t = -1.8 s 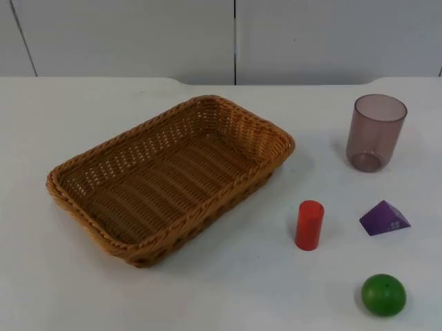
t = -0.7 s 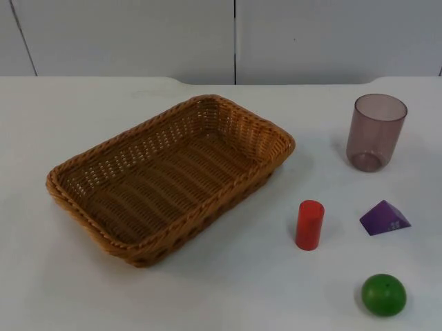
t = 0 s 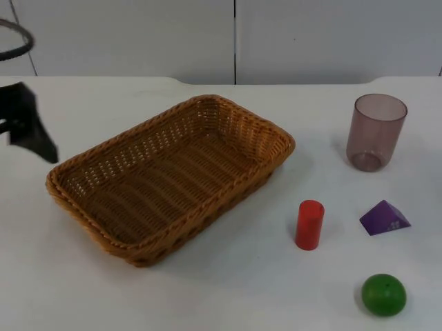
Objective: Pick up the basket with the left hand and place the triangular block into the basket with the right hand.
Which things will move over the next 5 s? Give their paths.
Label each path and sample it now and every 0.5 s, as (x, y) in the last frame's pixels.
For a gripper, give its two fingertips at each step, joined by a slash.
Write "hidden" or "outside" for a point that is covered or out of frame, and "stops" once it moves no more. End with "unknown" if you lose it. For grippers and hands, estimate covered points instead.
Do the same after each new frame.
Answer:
brown wicker basket: (171, 179) (171, 179) (171, 179) (186, 173) (144, 173) (89, 211) (82, 260) (90, 253) (97, 247) (103, 241) (108, 236)
left gripper: (55, 161)/(0, 197) (129, 175)/(53, 212) (139, 209)/(77, 243) (122, 211)/(92, 225) outside outside outside outside outside outside outside

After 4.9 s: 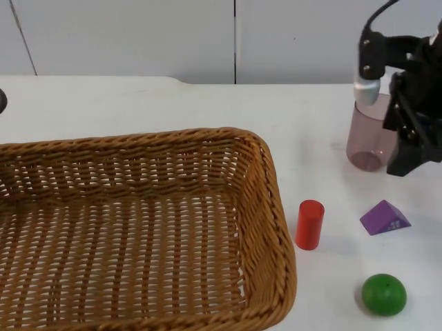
purple triangular block: (384, 219) (384, 219) (384, 219) (384, 219) (385, 216) (390, 179) (405, 97) (411, 97) (302, 122) (210, 195) (201, 233)
right gripper: (392, 173)/(387, 128) (395, 182)/(380, 137) (396, 203)/(374, 157) (394, 226)/(373, 181) (393, 229)/(377, 195) (395, 189)/(385, 166) (407, 105)/(403, 83) (405, 95)/(411, 84) (294, 127)/(301, 110) (199, 200)/(209, 183) (171, 232)/(202, 213)

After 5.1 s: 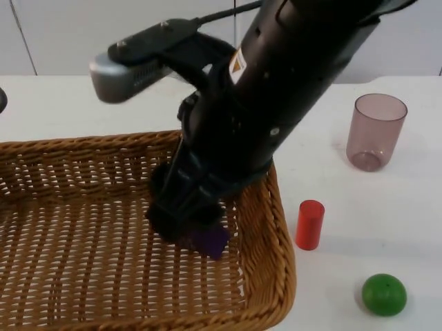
brown wicker basket: (107, 236) (109, 216) (110, 196) (112, 180) (114, 181) stops
purple triangular block: (202, 239) (194, 215) (186, 192) (179, 174) stops

